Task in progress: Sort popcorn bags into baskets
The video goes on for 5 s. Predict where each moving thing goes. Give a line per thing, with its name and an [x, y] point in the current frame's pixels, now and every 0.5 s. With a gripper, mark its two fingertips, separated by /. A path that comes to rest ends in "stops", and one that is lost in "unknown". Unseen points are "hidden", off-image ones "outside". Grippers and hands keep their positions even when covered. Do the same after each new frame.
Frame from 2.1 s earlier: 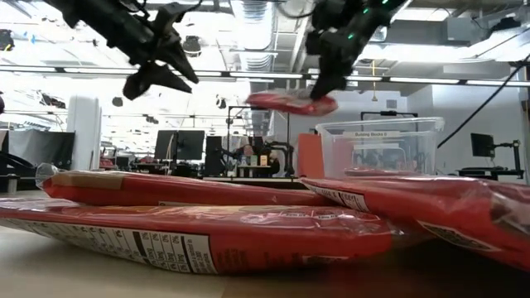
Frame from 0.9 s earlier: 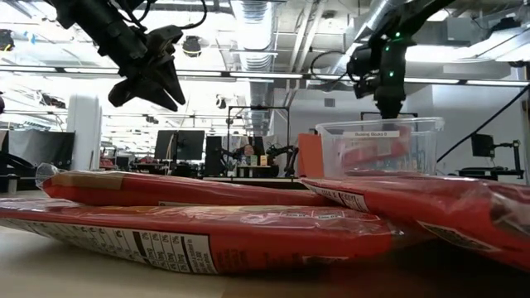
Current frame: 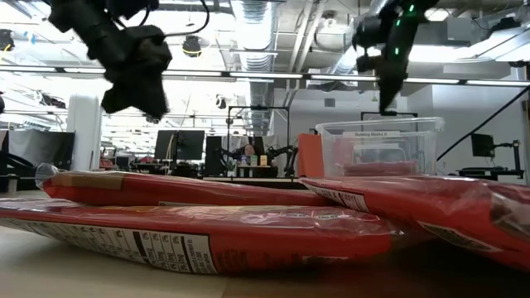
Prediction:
red popcorn bag: hidden hidden hidden [184, 184] [208, 182] [257, 177] [267, 175] [266, 174] [278, 155] [311, 133] [340, 141]
red popcorn bag: [437, 214] [437, 214] [440, 214] [443, 216] [441, 219] [443, 221] stops
robot's left gripper: [164, 117]/[168, 111] [130, 158]/[132, 145] [132, 199]/[124, 198] [139, 217]/[139, 218] [181, 192]/[181, 192] [225, 159]/[225, 159] [230, 154]/[230, 154] [230, 152]/[230, 152] [239, 138]/[239, 138] [255, 66]/[262, 61] [252, 64]/[259, 61]
robot's right gripper: [381, 113]/[382, 113] [370, 83]/[371, 86] [366, 90]/[366, 94] [371, 102]/[371, 105] [339, 71]/[338, 78] [322, 88]/[321, 103] [294, 145]/[291, 163] [291, 164]/[289, 173] [298, 154]/[297, 154] [326, 99]/[326, 100] [380, 96]/[381, 97]

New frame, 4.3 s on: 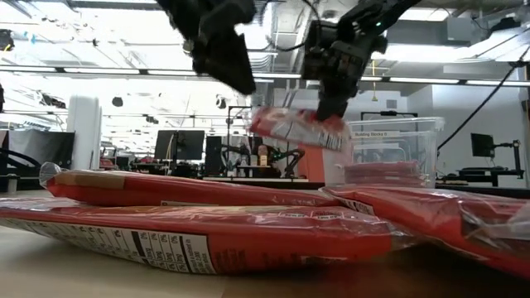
red popcorn bag: [300, 130] [329, 138] [358, 146] [381, 153] [382, 157] stops
red popcorn bag: [187, 190] [187, 190] [187, 190] [187, 190] [187, 190] [187, 190] [187, 190] [205, 186] [226, 186] [251, 200] [250, 200]
red popcorn bag: [445, 223] [446, 224] [447, 225] [447, 226] [447, 226] [447, 226] [447, 226] [459, 232] [468, 236] stops
red popcorn bag: [192, 236] [192, 236] [192, 236] [192, 236] [192, 236] [192, 236] [192, 236] [212, 241] [229, 247] [234, 251] [234, 252]
robot's left gripper: [250, 90]/[255, 87] [254, 60]/[262, 57] [251, 66]/[258, 64] [247, 72]/[254, 70] [246, 74]/[253, 72] [195, 107]/[195, 95] [188, 169]/[191, 155] [184, 211]/[189, 179] [188, 202]/[188, 202] [231, 149]/[231, 149] [184, 166]/[184, 164]
robot's right gripper: [315, 120]/[315, 121] [359, 82]/[359, 82] [392, 121]/[392, 121] [392, 141]/[392, 141] [388, 127]/[390, 126] [370, 69]/[372, 76] [375, 70]/[374, 80] [381, 72]/[378, 82] [381, 72]/[378, 82] [356, 51]/[358, 68] [321, 87]/[313, 108]

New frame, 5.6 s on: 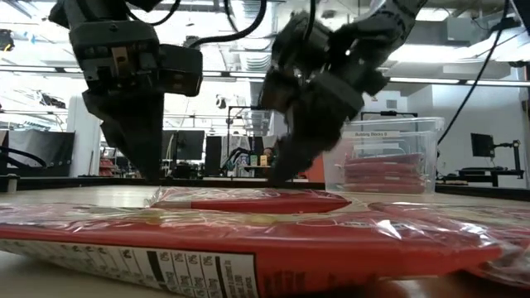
red popcorn bag: [250, 200] [244, 200] [249, 199] [252, 199] [250, 198] [250, 198] [265, 199] [265, 199] [265, 169] [290, 131] [338, 110]
robot's left gripper: [163, 171]/[163, 170] [191, 182]/[191, 180] [205, 213]/[206, 212] [206, 222]/[206, 222] [236, 156]/[236, 156] [232, 190]/[232, 190] [228, 222]/[228, 222] [231, 220]/[231, 220] [243, 202]/[243, 202] [235, 64]/[235, 64] [214, 36]/[214, 36]
robot's right gripper: [273, 177]/[266, 190] [278, 204]/[277, 207] [281, 173]/[280, 183] [271, 161]/[272, 170] [269, 154]/[270, 166] [276, 152]/[275, 168] [279, 187]/[281, 199] [289, 201]/[287, 213] [293, 199]/[293, 200] [294, 111]/[294, 111] [356, 103]/[356, 103]

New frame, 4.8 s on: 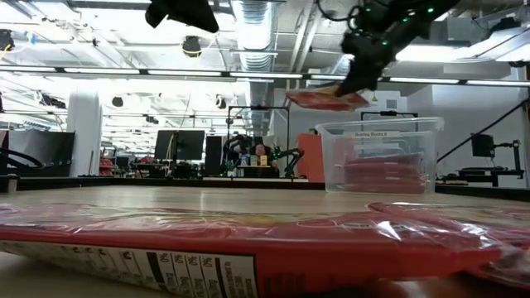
red popcorn bag: [327, 99] [355, 127] [378, 150] stops
red popcorn bag: [468, 236] [468, 236] [468, 236] [468, 236] [468, 236] [464, 234] [442, 224] [412, 214] [371, 204] stops
robot's left gripper: [218, 28]/[218, 28] [216, 49]/[216, 49] [222, 64]/[222, 64] [222, 64]/[222, 64] [183, 115]/[184, 108] [188, 145]/[193, 130] [196, 150]/[199, 136] [227, 137]/[229, 132] [278, 114]/[279, 114] [341, 149]/[341, 149] [315, 175]/[315, 175]
robot's right gripper: [334, 95]/[334, 95] [374, 116]/[374, 116] [385, 139]/[386, 139] [365, 112]/[371, 112] [382, 89]/[376, 104] outside/[507, 116] [522, 230]/[519, 230] [369, 200]/[367, 200] [334, 135]/[331, 141] [373, 139]/[373, 147] [374, 154]/[378, 171]

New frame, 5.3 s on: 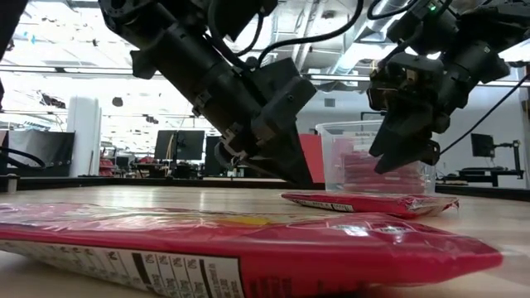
red popcorn bag: [371, 204] [377, 204] [391, 198] [385, 191] [369, 171] [348, 89] [367, 113] [371, 129] [374, 146] stops
robot's left gripper: [312, 174]/[312, 174] [325, 187]/[325, 187] [322, 224]/[322, 224] [320, 228]/[320, 228] [312, 149]/[312, 149] [247, 32]/[247, 32] [231, 52]/[231, 52] [225, 67]/[225, 67] [225, 67]/[225, 67] [174, 106]/[174, 106] [152, 123]/[152, 123]
robot's right gripper: [370, 154]/[375, 173] [370, 155]/[376, 173] [389, 168]/[398, 187] [392, 197]/[398, 212] [369, 172]/[370, 175] [350, 88]/[351, 90] [368, 108]/[369, 109] [380, 136]/[380, 137] [384, 138]/[384, 137] [363, 103]/[365, 107] [354, 72]/[355, 78]

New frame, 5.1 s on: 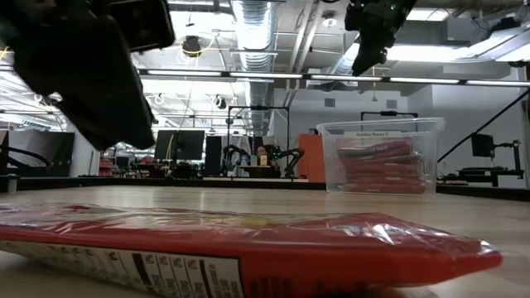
red popcorn bag: [230, 253] [247, 226] [255, 206] [253, 199] [254, 198] [253, 196] [248, 195] [247, 192] [251, 164] [297, 115] [355, 102]
robot's left gripper: [160, 129]/[160, 129] [166, 219]/[166, 219] [238, 201]/[238, 201] [248, 125]/[248, 125] [258, 186]/[258, 186] [221, 215]/[221, 215] [212, 222]/[212, 222] [213, 221]/[213, 221] [215, 191]/[215, 191] [206, 67]/[206, 67] [197, 68]/[197, 68]
robot's right gripper: [353, 70]/[353, 76] [353, 66]/[353, 73] [356, 58]/[355, 66] [343, 29]/[342, 40] [338, 52]/[338, 64] [330, 81]/[330, 101] [282, 147]/[287, 167] [268, 181]/[271, 203] [271, 181]/[272, 183] [305, 92]/[306, 95] [373, 103]/[374, 104]

